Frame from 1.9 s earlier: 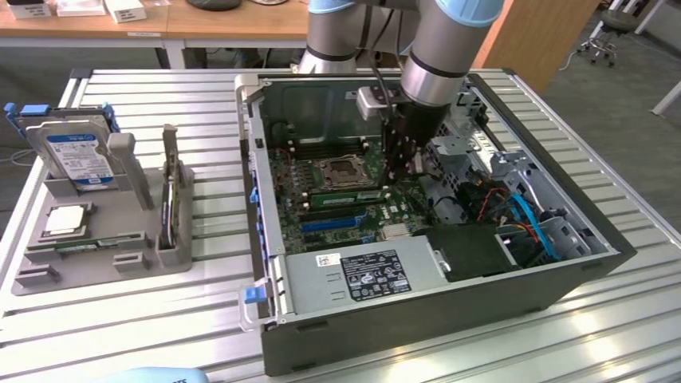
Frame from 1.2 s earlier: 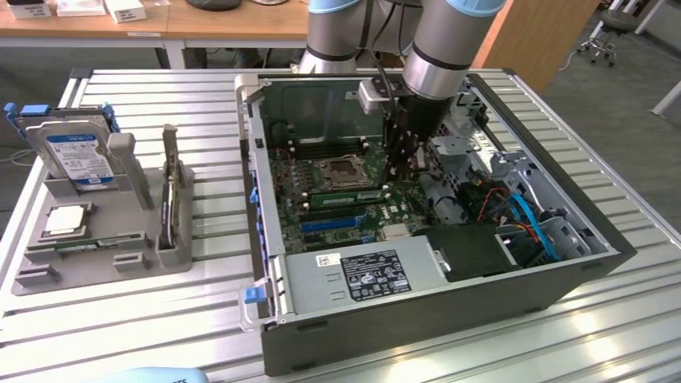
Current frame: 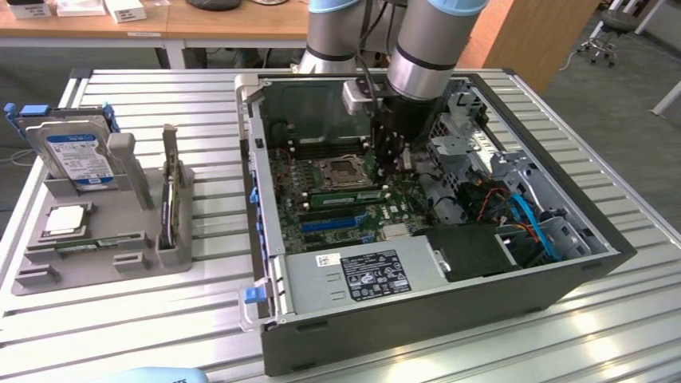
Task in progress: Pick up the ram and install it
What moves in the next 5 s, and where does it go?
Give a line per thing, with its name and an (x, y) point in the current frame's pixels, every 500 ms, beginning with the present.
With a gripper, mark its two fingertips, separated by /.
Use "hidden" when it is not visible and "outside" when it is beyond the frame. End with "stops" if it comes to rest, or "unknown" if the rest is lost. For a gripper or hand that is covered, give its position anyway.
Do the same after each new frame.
black gripper: (379, 182)/(378, 178) (369, 183)/(368, 178) (360, 184)/(359, 180) (352, 185)/(351, 181) (345, 186)/(344, 182) (339, 187)/(338, 183) stops

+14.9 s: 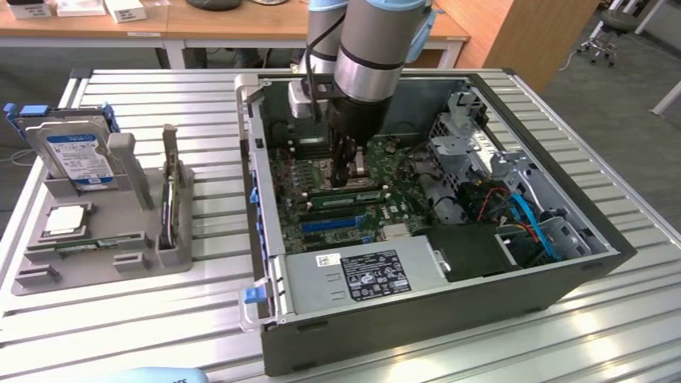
black gripper: (338, 187)/(338, 183) (339, 183)/(339, 179) (339, 181)/(339, 177) (340, 181)/(340, 177) (344, 181)/(344, 177) (351, 180)/(351, 176) (357, 180)/(357, 175) (362, 179)/(362, 175) stops

